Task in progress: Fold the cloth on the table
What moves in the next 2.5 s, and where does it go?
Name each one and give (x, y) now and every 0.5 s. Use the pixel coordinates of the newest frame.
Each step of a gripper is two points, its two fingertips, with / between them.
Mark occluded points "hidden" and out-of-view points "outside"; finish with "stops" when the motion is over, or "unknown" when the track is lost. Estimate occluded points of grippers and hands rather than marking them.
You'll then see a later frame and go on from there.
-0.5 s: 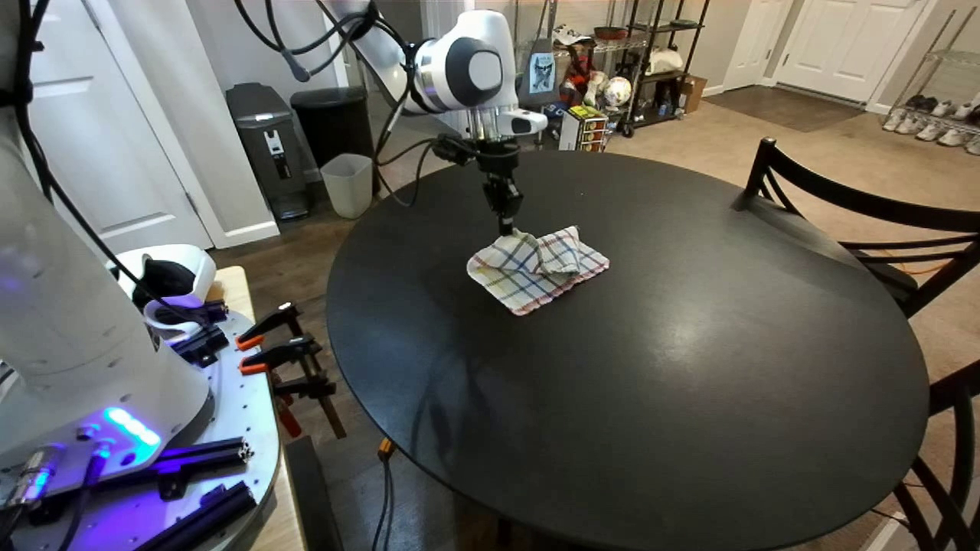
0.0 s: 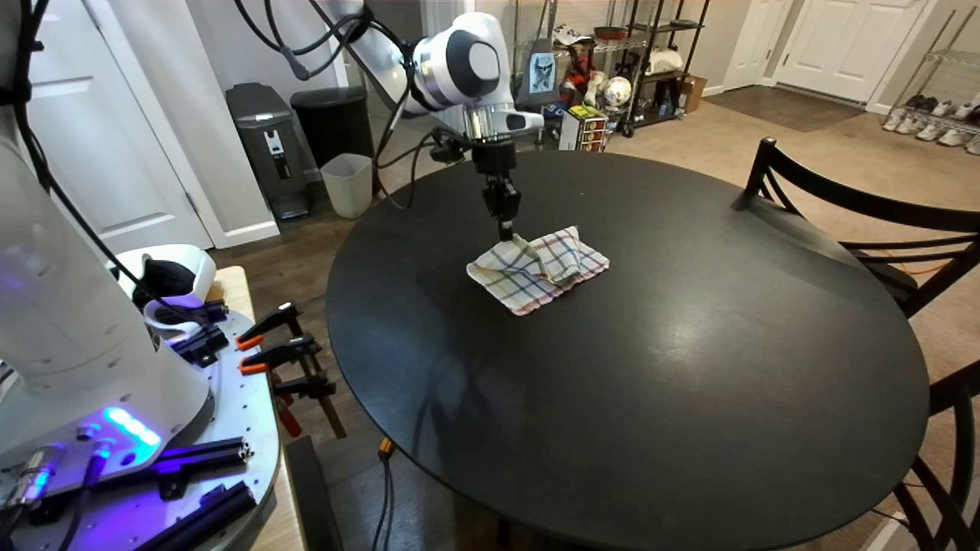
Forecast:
gripper: (508, 240)/(508, 240) (510, 244)/(509, 244) (523, 263)/(523, 263) (522, 266)/(514, 260) (524, 236)/(506, 225) (511, 223)/(494, 210)

